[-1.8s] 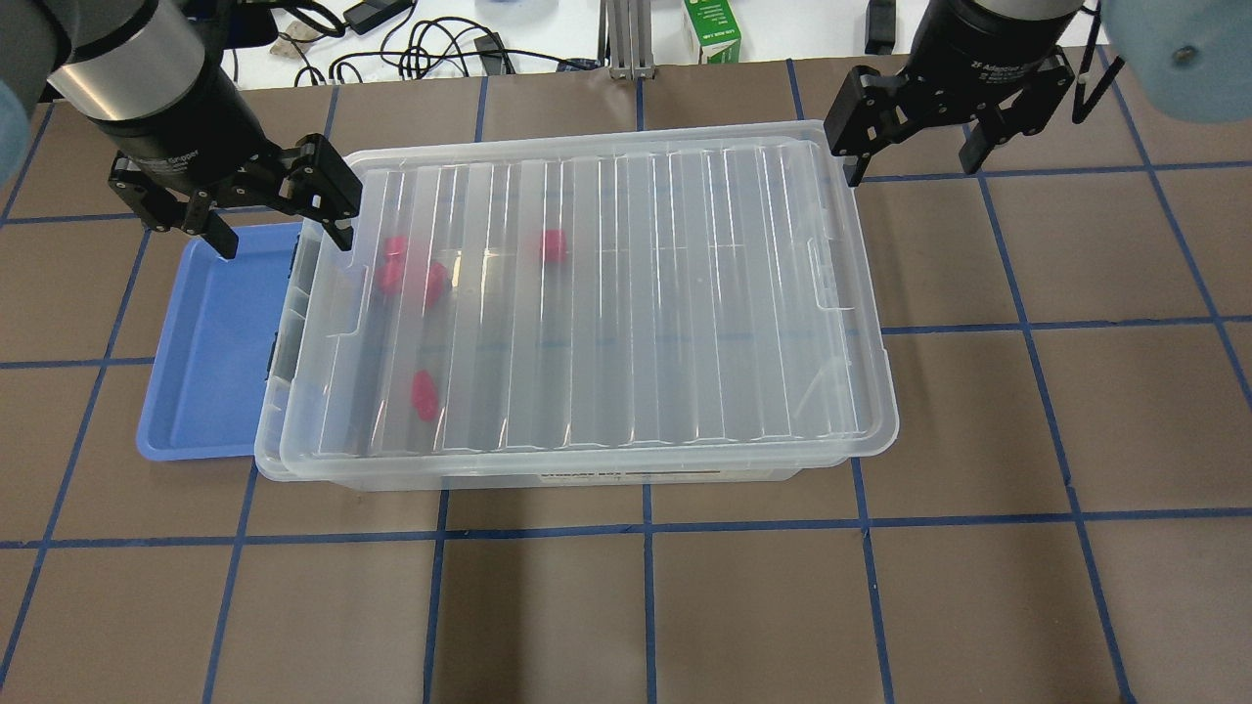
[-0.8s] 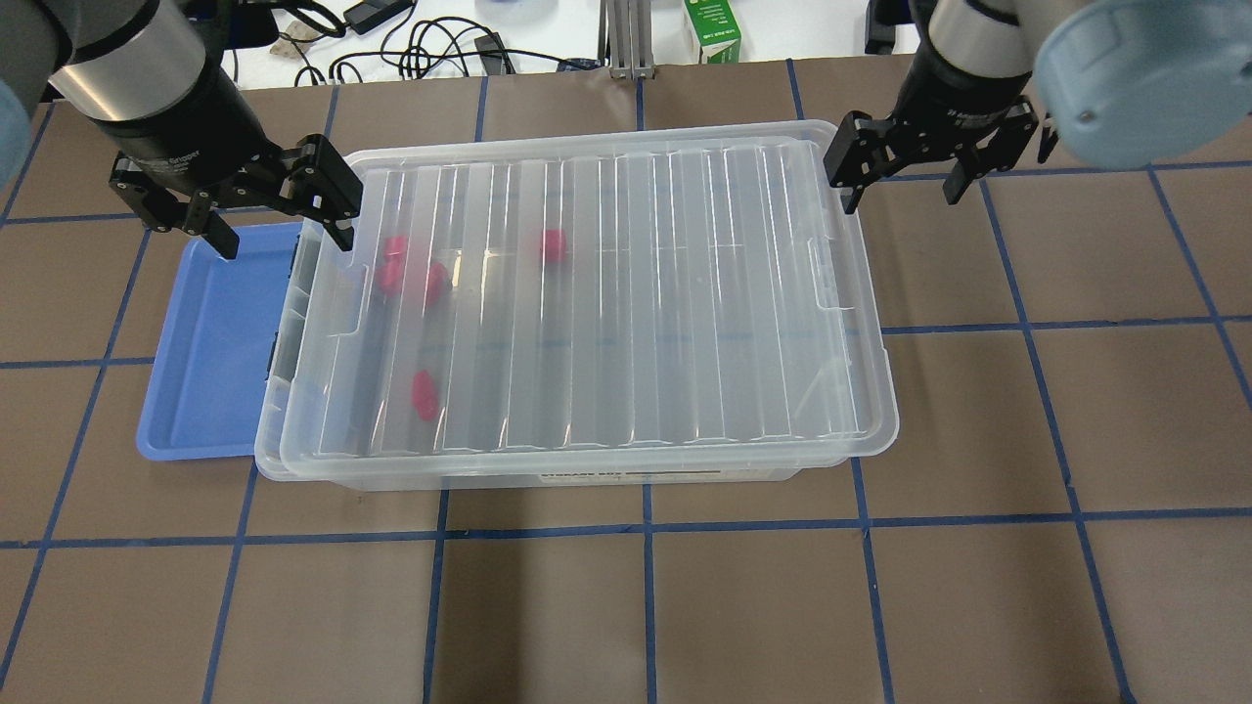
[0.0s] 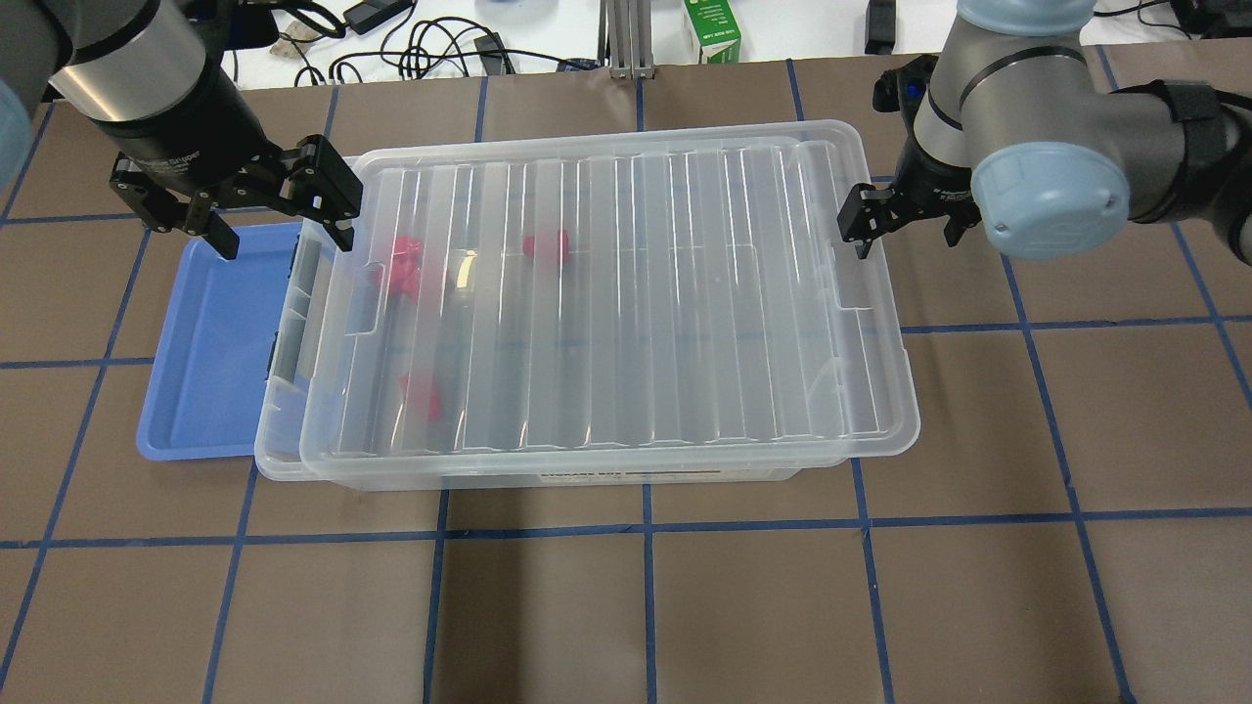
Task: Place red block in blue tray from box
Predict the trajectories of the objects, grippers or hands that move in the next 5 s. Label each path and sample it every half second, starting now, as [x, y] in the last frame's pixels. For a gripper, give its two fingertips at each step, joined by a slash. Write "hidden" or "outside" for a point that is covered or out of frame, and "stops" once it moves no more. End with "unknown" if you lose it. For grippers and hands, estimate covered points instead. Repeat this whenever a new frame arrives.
clear plastic box lid: [608, 295] [676, 289] [755, 286] [769, 284] stops
robot's left gripper: [241, 251]/[347, 242] [241, 252]/[347, 243] [242, 252]/[347, 244] [242, 253]/[347, 244] [273, 265]/[371, 255] [341, 319]/[423, 296] [386, 354]/[459, 327] [397, 353]/[466, 326] [393, 372]/[462, 346] [380, 387]/[449, 364] [395, 386]/[449, 367]
robot's right gripper: [865, 248]/[946, 238] [934, 242]/[1020, 229] [1012, 240]/[1101, 231] [1035, 239]/[1126, 231] [1045, 194]/[1144, 186] [967, 169]/[1075, 168] [864, 192]/[969, 191] stops

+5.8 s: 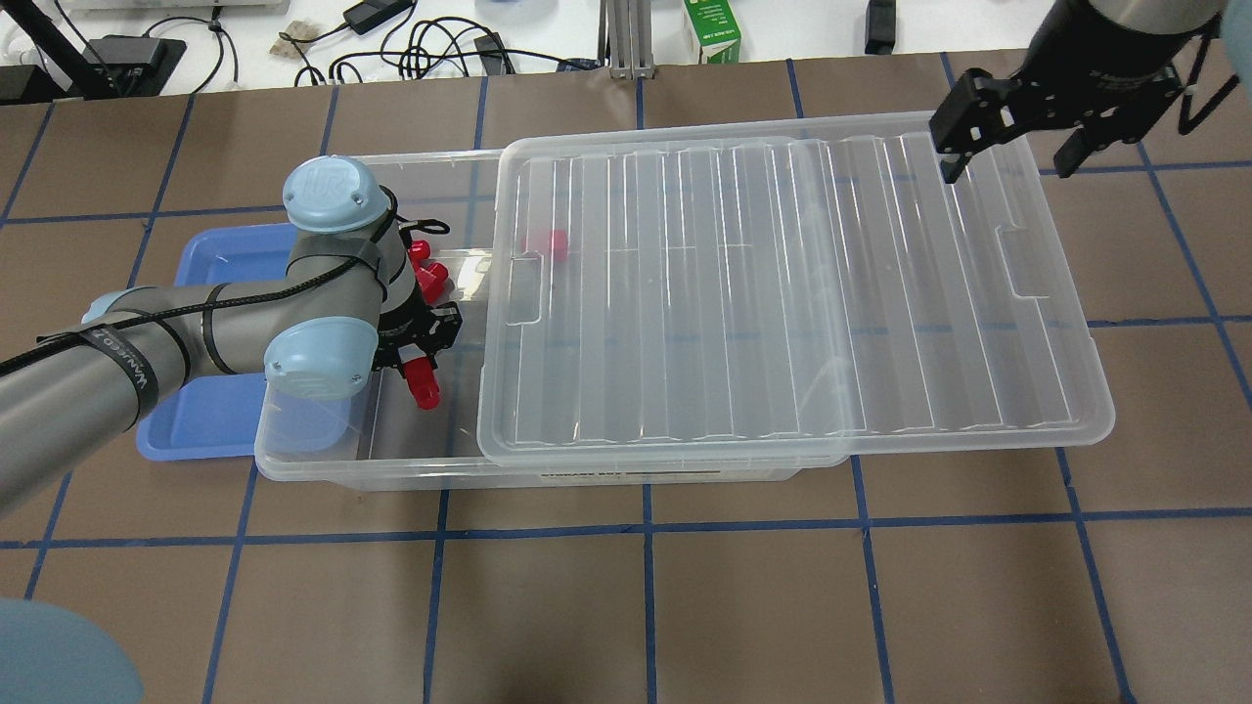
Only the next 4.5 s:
clear plastic box lid: [779, 284] [779, 284] [779, 284] [759, 285] [699, 289] [609, 295] [572, 298] stops
red block: [421, 381] [395, 312] [301, 263] [227, 292] [234, 343] [254, 354] stops
robot's left gripper: [409, 373]/[433, 364] [387, 311]/[414, 303] [290, 246]/[318, 237] [207, 274]/[233, 271] [230, 333]/[253, 331] [192, 319]/[247, 316] [151, 270]/[228, 265] [198, 244]/[284, 237] [287, 239]/[380, 234] [296, 242]/[395, 236]
robot's right gripper: [949, 173]/[1054, 169] [1123, 183]/[1224, 174] [1114, 243]/[1201, 235] [1071, 277]/[1154, 272] [992, 273]/[1074, 271] [892, 273]/[975, 273] [858, 266]/[941, 266] [858, 197]/[952, 194] [819, 184]/[923, 181] [812, 184]/[916, 181]

